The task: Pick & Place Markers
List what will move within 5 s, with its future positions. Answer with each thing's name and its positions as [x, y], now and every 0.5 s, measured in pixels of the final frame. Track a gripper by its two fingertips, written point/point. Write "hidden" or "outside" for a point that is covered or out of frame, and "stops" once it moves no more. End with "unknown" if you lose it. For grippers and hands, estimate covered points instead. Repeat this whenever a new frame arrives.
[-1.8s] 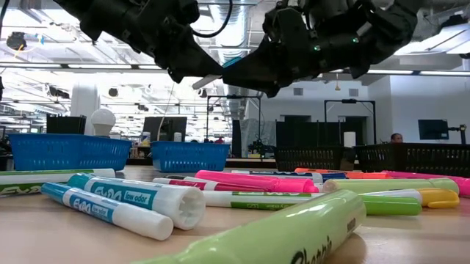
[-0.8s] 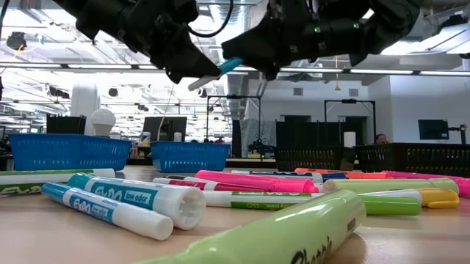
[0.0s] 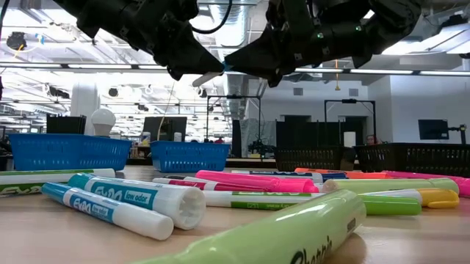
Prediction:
gray marker with turquoise cap: [215, 73] [253, 61] [329, 78] [407, 122] [438, 144] hidden hidden hidden hidden hidden hidden
gray marker with purple cap: hidden hidden hidden hidden hidden hidden hidden [335, 153] [340, 111] hidden hidden
robot's left gripper: [223, 72]/[223, 70] [223, 73]/[223, 70] [222, 75]/[222, 72] [222, 76]/[222, 72] [222, 75]/[222, 70] [223, 71]/[223, 67] [223, 70]/[224, 65] [223, 70]/[224, 65] [223, 70]/[223, 66] [223, 71]/[223, 66] [212, 62]/[209, 54]
robot's right gripper: [225, 62]/[225, 65] [235, 75]/[235, 77] [341, 64]/[340, 66] [410, 109]/[410, 110] [417, 134]/[417, 137] [363, 92]/[359, 99] [350, 171]/[346, 169] [346, 180]/[345, 180] [341, 115]/[340, 116] [415, 142]/[414, 141] [351, 122]/[351, 124]

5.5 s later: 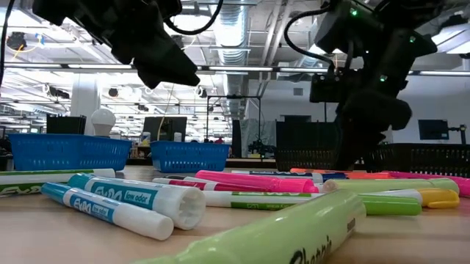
gray marker with yellow cap: hidden hidden [325, 165] [366, 125] hidden hidden hidden hidden hidden hidden hidden
pink highlighter: [429, 182] [429, 182] [429, 182] [429, 182] [429, 182] [429, 182] [427, 182] [424, 181] [416, 167] [298, 66] [239, 30]
robot's left gripper: [199, 82]/[196, 73] [200, 88]/[198, 78] [200, 89]/[197, 80] [199, 89]/[197, 81] [199, 89]/[196, 82] [199, 89]/[197, 82] [201, 91]/[201, 85] [205, 95]/[206, 90] [205, 95]/[206, 89] [209, 89]/[209, 84] [226, 45]/[227, 37]
robot's right gripper: [335, 176]/[333, 174] [334, 174]/[333, 173] [337, 182]/[335, 181] [374, 114]/[373, 114] [436, 141]/[435, 140] [407, 133]/[407, 135] [425, 119]/[431, 128] [419, 177]/[427, 179] [429, 186]/[431, 186] [280, 66]/[282, 70] [243, 44]/[243, 49]

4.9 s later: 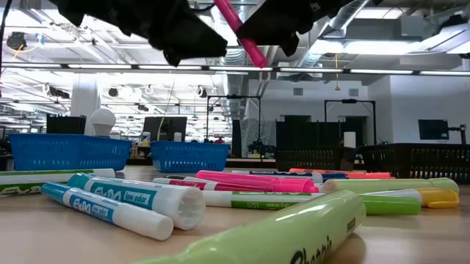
pink highlighter: [239, 26] [236, 46] [230, 43] [217, 54] [187, 74] [127, 107] [75, 139] [56, 161] stops
robot's left gripper: [226, 51]/[226, 44] [230, 30]/[230, 22] [234, 24]/[235, 14] [236, 20]/[237, 15] [203, 60]/[204, 57] [115, 99]/[119, 97] [98, 135]/[102, 134] [102, 133]/[110, 132] [164, 83]/[167, 77] [167, 74]/[169, 67] [161, 87]/[163, 81]
robot's right gripper: [238, 37]/[239, 42] [231, 52]/[231, 57] [224, 46]/[224, 51] [221, 46]/[222, 51] [230, 58]/[232, 69] [230, 59]/[232, 69] [230, 59]/[232, 69] [230, 59]/[232, 69] [250, 95]/[246, 106] [312, 131]/[304, 136] [340, 186]/[336, 182]

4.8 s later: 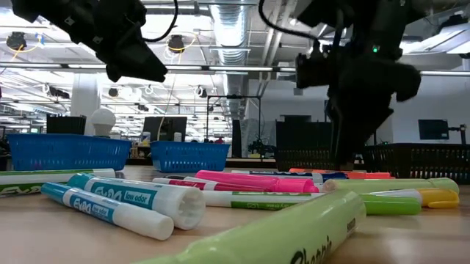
orange highlighter: [340, 175] [301, 139] [242, 83] [198, 41] [196, 29] [198, 31] [199, 33] [199, 33] [145, 84] [114, 122] [82, 161]
robot's left gripper: [165, 79]/[166, 73] [160, 90]/[162, 84] [182, 42]/[181, 33] [184, 28]/[181, 17] [184, 24]/[180, 12] [193, 10]/outside [212, 21]/[211, 13] [211, 23]/[211, 18] [163, 83]/[165, 79] [119, 114]/[122, 111] [104, 142]/[110, 140]
robot's right gripper: [339, 166]/[334, 164] [332, 191]/[331, 190] [213, 50]/[214, 53] [184, 44]/[185, 47] [192, 27]/[193, 31] [192, 29]/[193, 34] [193, 32]/[194, 36] [195, 39]/[197, 46] [213, 78]/[217, 84] [213, 78]/[216, 83] [212, 71]/[214, 79]

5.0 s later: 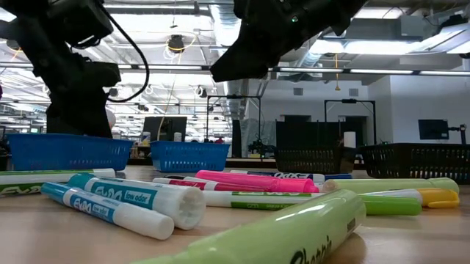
thick green Expo marker: [44, 181] [44, 181] [44, 181] [47, 180] [74, 162] [175, 129] hidden hidden hidden hidden hidden
thick teal Expo marker: [137, 197] [137, 197] [137, 197] [137, 197] [137, 197] [137, 197] [137, 197] [137, 197] [137, 197] [137, 197] [152, 193]
robot's left gripper: [104, 142]/[110, 140] [130, 100]/[133, 92] [158, 56]/[157, 46] [161, 52]/[160, 42] [161, 52]/[160, 42] [161, 51]/[160, 42] [161, 50]/[161, 41] [162, 57]/[158, 46] [167, 93]/[150, 81] [120, 163]/[89, 157] [118, 200]/[90, 201]
robot's right gripper: [212, 71]/[214, 79] [201, 41]/[200, 52] [120, 81]/[121, 92] [78, 183]/[81, 185] [121, 164]/[121, 166] [208, 111]/[209, 110] [216, 134]/[218, 132] [226, 106]/[227, 104] [290, 56]/[287, 61] [294, 59]/[289, 66] [290, 55]/[286, 62]

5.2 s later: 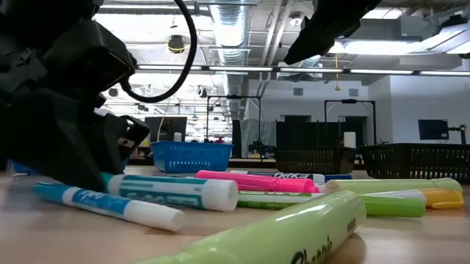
thick teal Expo marker: [163, 191] [157, 90] hidden hidden hidden hidden hidden hidden hidden hidden hidden
thin light blue Expo marker: [109, 205] [130, 201] [151, 198] [172, 195] [189, 193] [189, 193] [195, 191] stops
thin magenta Expo marker: [209, 189] [207, 189] [208, 189] [209, 189] [210, 188] [210, 188] [212, 182] [218, 181] [220, 187] stops
thin green Expo marker: [309, 202] [314, 202] [314, 202] [315, 202] [316, 202] [316, 202] [320, 201] [335, 198] [342, 196] stops
pink Sharpie highlighter: [257, 183] [257, 183] [257, 183] [257, 183] [257, 183] [257, 183] [258, 182] [265, 180] stops
gray marker with yellow cap: [403, 199] [403, 199] [403, 199] [403, 199] [403, 199] [403, 199] [403, 199] [411, 199] [416, 199] stops
pale green highlighter: [394, 188] [394, 188] [394, 188] [394, 188] [394, 188] [394, 188] [394, 188] [400, 188] [406, 188] stops
robot's left gripper: [121, 191]/[104, 192] [128, 97]/[119, 93] [157, 89]/[159, 88] [166, 135]/[171, 136] [197, 94]/[198, 89] [171, 107]/[160, 99] [151, 179]/[138, 178] [146, 188]/[134, 189] [145, 180]/[142, 180] [168, 90]/[168, 90] [166, 118]/[162, 116]

